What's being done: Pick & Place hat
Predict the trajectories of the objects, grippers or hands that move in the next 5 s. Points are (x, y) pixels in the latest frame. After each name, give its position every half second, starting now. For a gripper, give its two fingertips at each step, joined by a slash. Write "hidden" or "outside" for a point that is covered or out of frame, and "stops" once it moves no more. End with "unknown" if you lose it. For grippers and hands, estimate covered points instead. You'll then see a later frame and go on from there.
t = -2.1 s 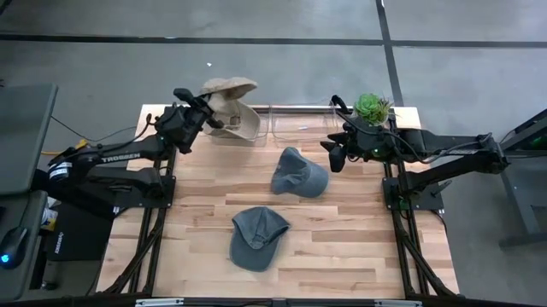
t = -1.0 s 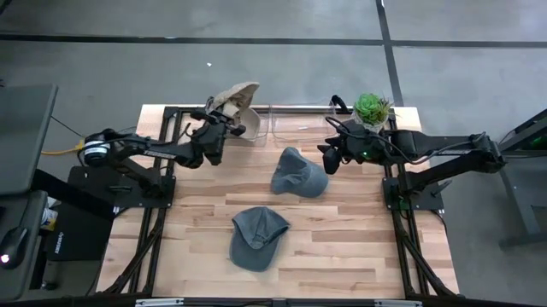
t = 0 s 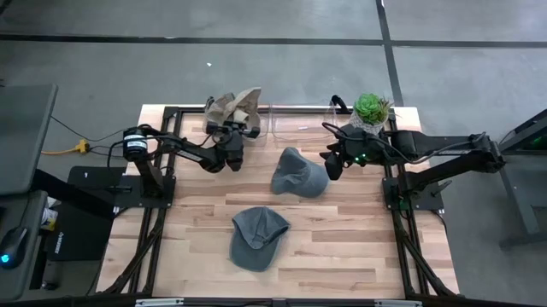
robot's left gripper: (233, 110)/(233, 110) (235, 109)/(235, 109) (239, 114)/(239, 114) (245, 116)/(235, 114) (245, 115)/(232, 113) (245, 113)/(233, 108) (239, 114)/(229, 107) (234, 112)/(231, 104) (234, 108)/(236, 103) (230, 102)/(230, 102) (221, 109)/(221, 109)

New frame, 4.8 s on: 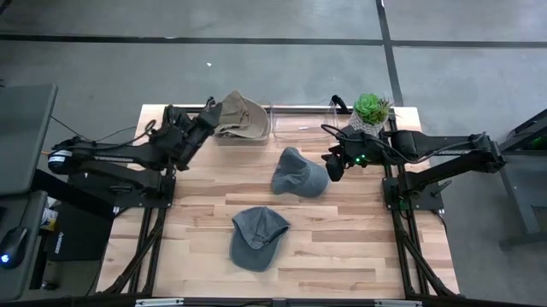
robot's left gripper: (221, 103)/(222, 103) (223, 124)/(223, 124) (233, 147)/(233, 147) (232, 161)/(232, 161) (228, 180)/(228, 180) (230, 199)/(230, 199) (228, 207)/(231, 207) (229, 211)/(235, 211) (229, 220)/(236, 219) stops
robot's right gripper: (322, 157)/(329, 151) (322, 158)/(329, 152) (329, 165)/(336, 161) (327, 178)/(335, 177) (329, 182)/(337, 181) stops

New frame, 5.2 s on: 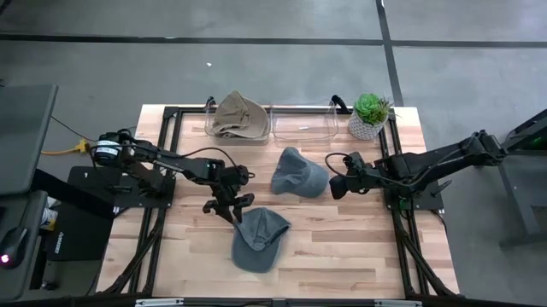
dark grey-blue baseball cap: (259, 239) (259, 239) (259, 239) (262, 240) (269, 236) (280, 218) (294, 185) (307, 161) (306, 151) (304, 144) (311, 132)
robot's left gripper: (234, 223)/(241, 223) (236, 225)/(242, 224) (235, 227)/(240, 226) (238, 226)/(238, 226) (253, 223)/(253, 223) (267, 213)/(267, 213) (279, 184)/(279, 184) (285, 156)/(285, 156) (286, 153)/(286, 153) (287, 146)/(287, 146) (291, 138)/(291, 138)
robot's right gripper: (330, 183)/(337, 180) (331, 183)/(338, 180) (331, 183)/(338, 179) (331, 183)/(338, 179) (331, 183)/(338, 180) (332, 184)/(339, 180) (339, 173)/(345, 170) (333, 169)/(339, 164) (331, 157)/(337, 155) (329, 152)/(336, 150) (328, 139)/(337, 138)

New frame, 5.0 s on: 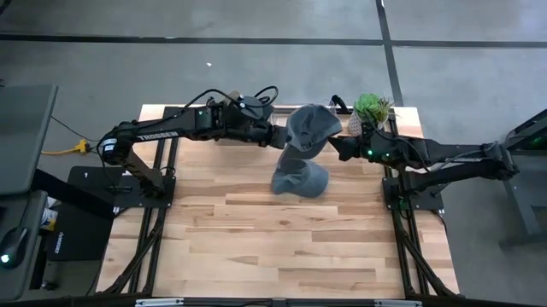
robot's left gripper: (291, 138)/(291, 138) (293, 135)/(293, 135) (295, 134)/(295, 134) (298, 136)/(298, 136) (299, 133)/(299, 133) (299, 133)/(299, 133) (299, 133)/(299, 133) (298, 133)/(299, 134) (296, 132)/(302, 135) (287, 127)/(294, 131) (254, 104)/(263, 108)
robot's right gripper: (328, 139)/(337, 138) (324, 133)/(333, 132) (324, 133)/(333, 132) (324, 132)/(331, 131) (324, 134)/(329, 133) stops

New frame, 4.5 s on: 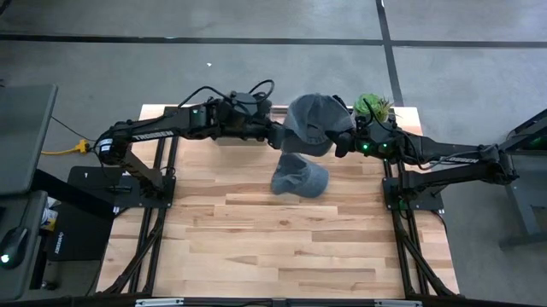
dark grey-blue baseball cap: (316, 125) (315, 127) (314, 126) (312, 117) (311, 109) (308, 106) (306, 103) (305, 105) (304, 109) (304, 113) (304, 116)
robot's left gripper: (287, 127)/(294, 131) (254, 104)/(263, 108) (235, 106)/(243, 109) (232, 108)/(240, 110) (231, 108)/(239, 110) (230, 113)/(238, 116) (227, 112)/(235, 115) stops
robot's right gripper: (326, 133)/(327, 132) (325, 135)/(326, 134) (325, 136)/(325, 136) (323, 130)/(324, 130) (315, 124)/(316, 125) (307, 122)/(308, 123) (310, 116)/(310, 117) (314, 122)/(315, 123) (309, 123)/(310, 124) (308, 124)/(310, 126) (305, 125)/(309, 129)

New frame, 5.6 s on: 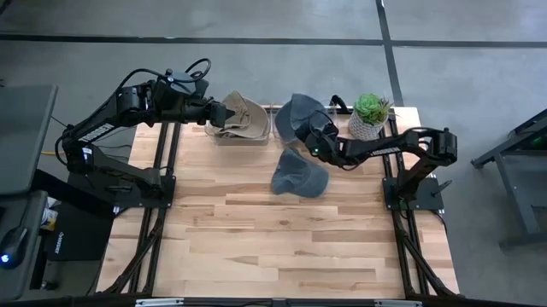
robot's left gripper: (227, 110)/(234, 111) (227, 110)/(234, 112) (227, 110)/(234, 112) (238, 129)/(245, 131) (251, 147)/(257, 148) (258, 160)/(264, 158) (264, 184)/(272, 182) (268, 187)/(276, 184) (270, 185)/(278, 182) (271, 187)/(279, 184) (280, 186)/(286, 183)
robot's right gripper: (301, 133)/(305, 137) (301, 136)/(306, 140) (299, 137)/(304, 138) (311, 154)/(316, 153) (329, 177)/(335, 177) stops

